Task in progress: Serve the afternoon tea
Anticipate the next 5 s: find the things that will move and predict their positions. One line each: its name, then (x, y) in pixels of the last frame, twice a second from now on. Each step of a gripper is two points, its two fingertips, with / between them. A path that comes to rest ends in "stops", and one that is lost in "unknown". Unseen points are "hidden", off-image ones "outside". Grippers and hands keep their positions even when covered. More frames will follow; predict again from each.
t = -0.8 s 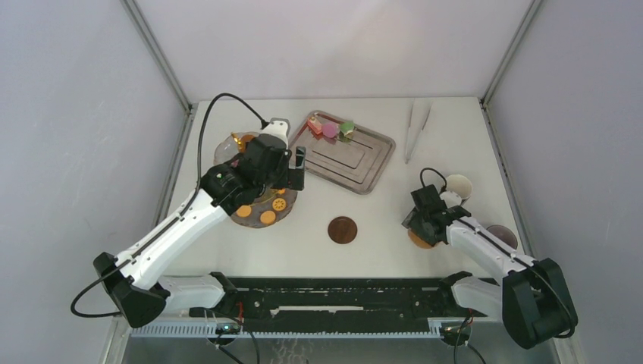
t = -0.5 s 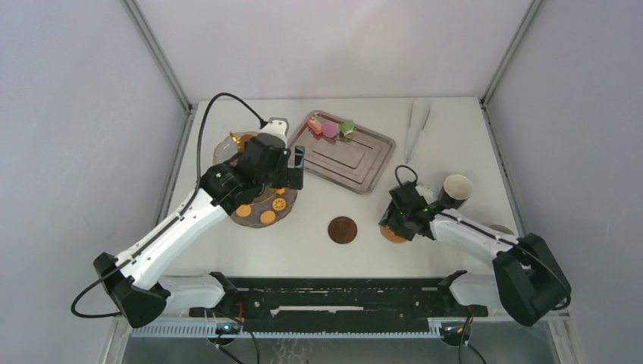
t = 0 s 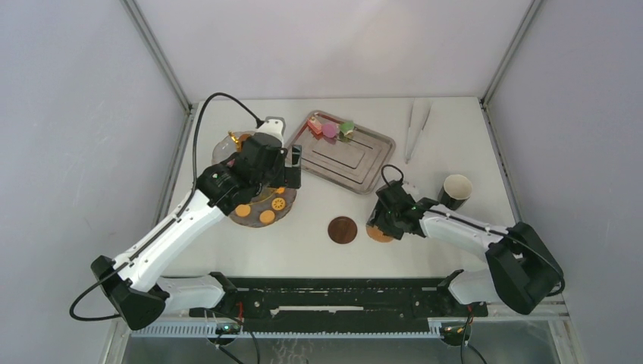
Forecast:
black mug with cream interior: (455, 191) (455, 191) hidden (455, 191) (455, 191) (432, 187) (369, 195) (345, 213) (343, 219) stops
robot's left gripper: (265, 168)/(298, 172) (264, 168)/(297, 171) (262, 167)/(294, 170) (262, 163)/(294, 166) (268, 153)/(299, 160) (269, 156)/(300, 163) (259, 160)/(292, 164) (253, 160)/(287, 164) (254, 160)/(287, 164) (255, 159)/(288, 163) (271, 158)/(302, 165)
robot's right gripper: (369, 225)/(384, 232) (380, 203)/(397, 209) (440, 193)/(461, 205) (441, 194)/(460, 204) (443, 201)/(451, 206) (433, 201)/(434, 202) (369, 215)/(370, 215) (351, 228)/(353, 228) (350, 234)/(351, 234) (346, 226)/(364, 221) (449, 206)/(471, 224)

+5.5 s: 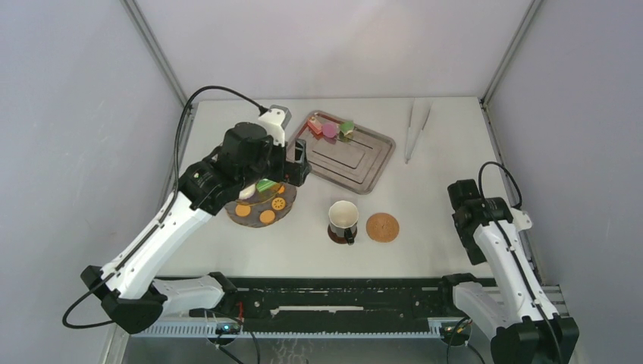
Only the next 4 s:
mauve mug with black handle: hidden hidden hidden hidden (378, 200) (380, 214) (382, 221) stops
robot's left gripper: (279, 157)/(309, 167) (286, 154)/(316, 163) (286, 151)/(317, 159) (275, 154)/(307, 161) (251, 162)/(284, 165) (250, 162)/(282, 166) (253, 159)/(285, 163) (256, 141)/(289, 144) (206, 101)/(244, 96)
robot's right gripper: (468, 229)/(480, 257) (471, 234)/(477, 262) (475, 248)/(475, 250) (449, 221)/(451, 223) (381, 219)/(384, 218) (386, 233)/(389, 232) (386, 240)/(389, 239) (375, 213)/(404, 212) (456, 111)/(489, 127)

